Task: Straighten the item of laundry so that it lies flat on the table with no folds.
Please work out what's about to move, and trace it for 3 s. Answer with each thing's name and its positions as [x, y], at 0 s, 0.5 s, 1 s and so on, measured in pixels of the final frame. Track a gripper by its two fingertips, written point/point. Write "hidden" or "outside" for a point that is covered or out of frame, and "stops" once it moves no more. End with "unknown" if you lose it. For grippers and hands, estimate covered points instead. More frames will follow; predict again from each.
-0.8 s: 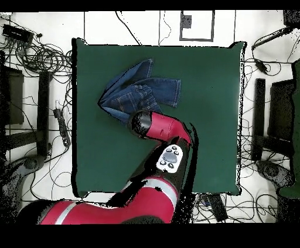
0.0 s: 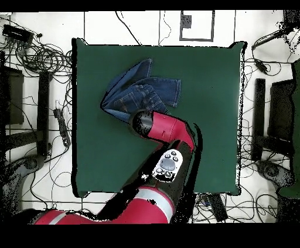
blue denim jeans: [139, 96] [147, 98] [159, 104] [167, 109] [171, 114] [175, 118] [178, 120]
gripper: [165, 122]/[166, 122] [176, 122]/[177, 123] [195, 129]/[196, 130] [202, 140]/[203, 141] [210, 150]/[211, 150] [217, 153]/[217, 154] [220, 156]/[220, 157]

